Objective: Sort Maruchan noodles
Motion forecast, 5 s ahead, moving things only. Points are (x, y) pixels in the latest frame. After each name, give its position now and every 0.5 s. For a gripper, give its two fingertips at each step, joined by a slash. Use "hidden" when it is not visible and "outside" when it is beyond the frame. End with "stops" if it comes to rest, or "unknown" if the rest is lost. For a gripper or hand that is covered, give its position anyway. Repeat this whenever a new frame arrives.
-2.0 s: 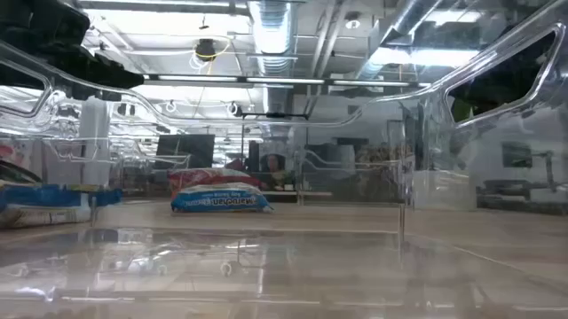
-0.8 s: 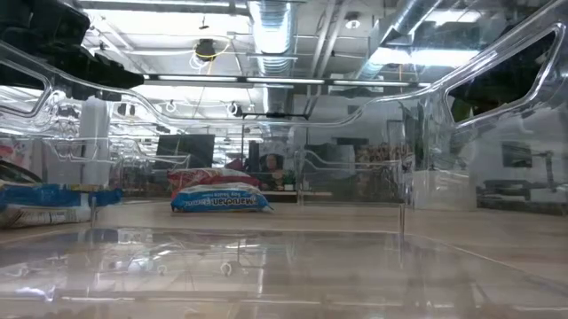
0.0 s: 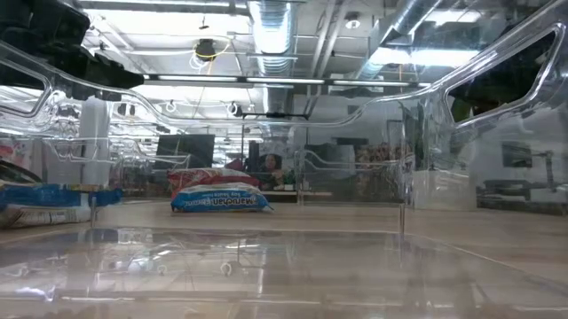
robot's right gripper: (446, 95)/(444, 97) (446, 95)/(444, 97) (446, 95)/(444, 97) (446, 95)/(444, 97) (446, 95)/(444, 97) (446, 95)/(444, 97) outside/(457, 0) (509, 44)/(497, 68) outside outside outside

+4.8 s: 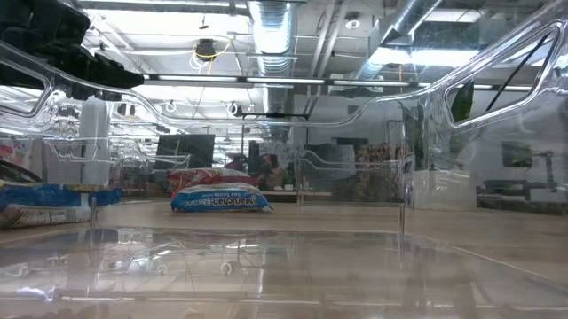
orange noodle packet: hidden hidden (381, 76) (370, 142) (371, 184) (371, 191) stops
robot's left gripper: (140, 81)/(140, 81) (140, 81)/(140, 81) (140, 81)/(140, 81) (140, 81)/(140, 81) (140, 81)/(140, 81) (140, 81)/(140, 81) (140, 81)/(140, 81) (141, 81)/(141, 81) (148, 26)/(147, 26) (202, 92)/(197, 96) (209, 161)/(196, 176)
robot's right gripper: outside outside (367, 49)/(367, 49) (358, 125)/(358, 125) (364, 146)/(367, 145) (364, 84)/(369, 97) outside outside (396, 1)/(385, 30) (394, 3)/(384, 31) (390, 9)/(381, 36)

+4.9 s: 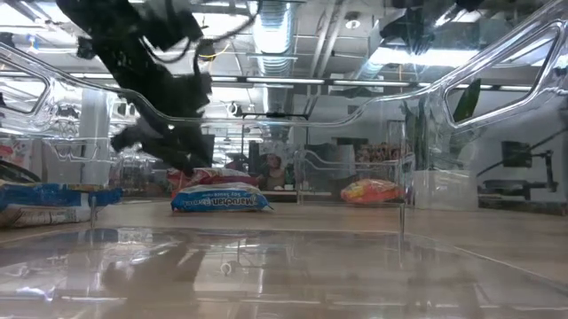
red noodle packet: (211, 183) (210, 181) (207, 180) (199, 177) (195, 179) (193, 181) (193, 181) (189, 180) (184, 179) (180, 177) (189, 150)
robot's left gripper: (207, 158)/(193, 173) (208, 171)/(196, 188) (210, 160)/(210, 160) (199, 69)/(199, 69) (191, 59)/(191, 59) (234, 121)/(228, 125) (220, 147)/(212, 157) (215, 153)/(208, 163) (216, 158)/(208, 167) (218, 179)/(213, 187) (226, 147)/(226, 147)
robot's right gripper: (391, 7)/(382, 34) (383, 28)/(375, 53) (385, 24)/(376, 50) stops

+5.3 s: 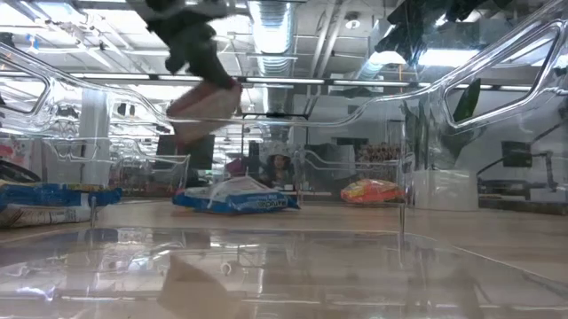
red noodle packet: (202, 111) (174, 92) (141, 135) (145, 165) (156, 176) stops
robot's left gripper: (230, 85)/(230, 85) (196, 56)/(196, 56) (162, 117)/(162, 117) (170, 140)/(170, 140) (165, 120)/(173, 128) (189, 92)/(195, 87) (199, 60)/(197, 50) (90, 20)/outside outside outside outside
robot's right gripper: (388, 22)/(377, 48) (388, 22)/(377, 48) (388, 22)/(377, 48) (385, 24)/(376, 50) (377, 14)/(369, 41) (373, 18)/(367, 44) stops

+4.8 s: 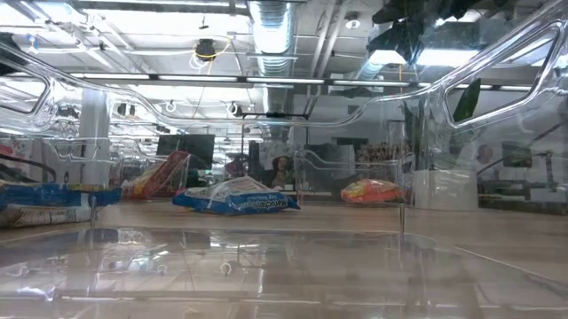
red noodle packet: hidden hidden (7, 167) (42, 146) (101, 113) (148, 96) (146, 143) (138, 166) (138, 176) stops
robot's left gripper: outside outside outside outside (124, 26)/(124, 26) (138, 65)/(138, 65) (131, 119)/(131, 119) (126, 112)/(127, 118) (189, 69)/(192, 62) (199, 38)/(196, 25) (200, 30)/(196, 16)
robot's right gripper: (372, 22)/(368, 47) (375, 25)/(370, 50) (374, 25)/(369, 49) (372, 21)/(367, 46) (373, 22)/(367, 46) (373, 23)/(367, 46) (373, 22)/(367, 46) (371, 21)/(366, 46) (389, 34)/(385, 60) outside outside

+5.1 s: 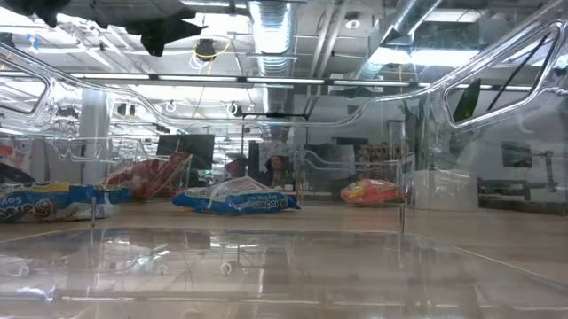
red and white noodle packet: hidden hidden hidden hidden hidden (392, 77) (242, 87) (177, 90) (147, 97) (140, 108) (125, 133)
robot's left gripper: (200, 30)/(196, 16) (200, 30)/(196, 16) (200, 30)/(196, 16) (200, 29)/(196, 15) (200, 27)/(196, 14) (194, 2)/outside outside stops
robot's right gripper: outside outside outside outside (535, 107)/(535, 107) (351, 39)/(351, 39) (235, 51)/(235, 51) (172, 51)/(172, 51) (154, 56)/(154, 56) (149, 62)/(149, 62) (147, 74)/(149, 77)

